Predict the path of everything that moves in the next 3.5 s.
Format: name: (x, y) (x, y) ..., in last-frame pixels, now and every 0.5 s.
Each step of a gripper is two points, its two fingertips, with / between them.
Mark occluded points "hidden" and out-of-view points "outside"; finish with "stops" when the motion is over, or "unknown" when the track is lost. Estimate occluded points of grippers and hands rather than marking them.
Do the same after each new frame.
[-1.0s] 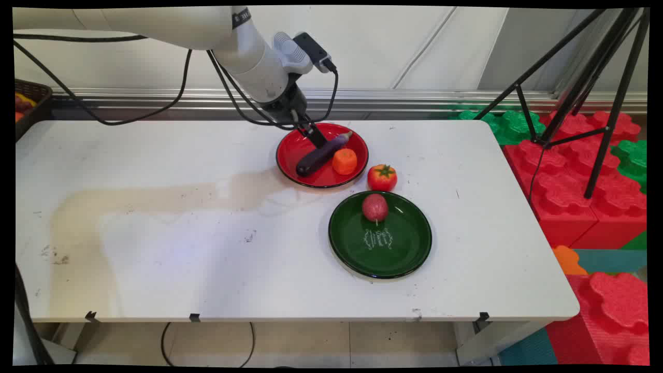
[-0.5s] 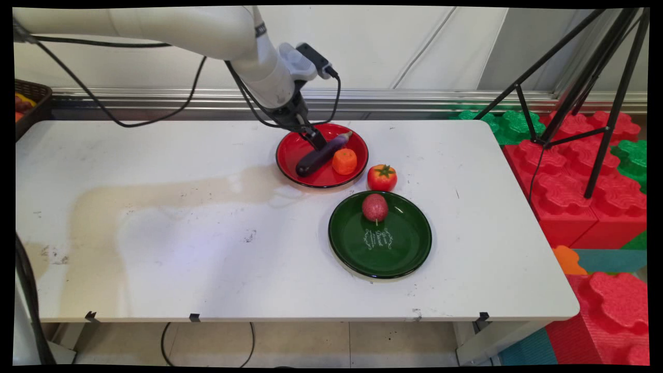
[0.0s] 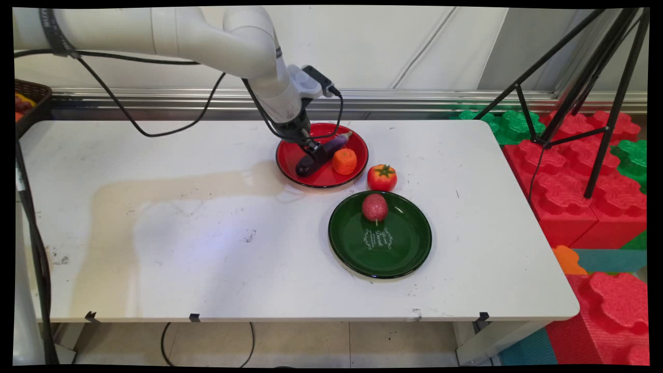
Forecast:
purple eggplant: (322, 154) (322, 153) (317, 142) (312, 130) (333, 150) (356, 172) (368, 194) (380, 216)
robot gripper: (323, 160)/(309, 149) (316, 162)/(310, 154) (315, 153)/(308, 144) (314, 142)/(307, 132) (336, 165)/(327, 152) (360, 191)/(350, 174) (373, 214)/(362, 195) (386, 236)/(375, 217)

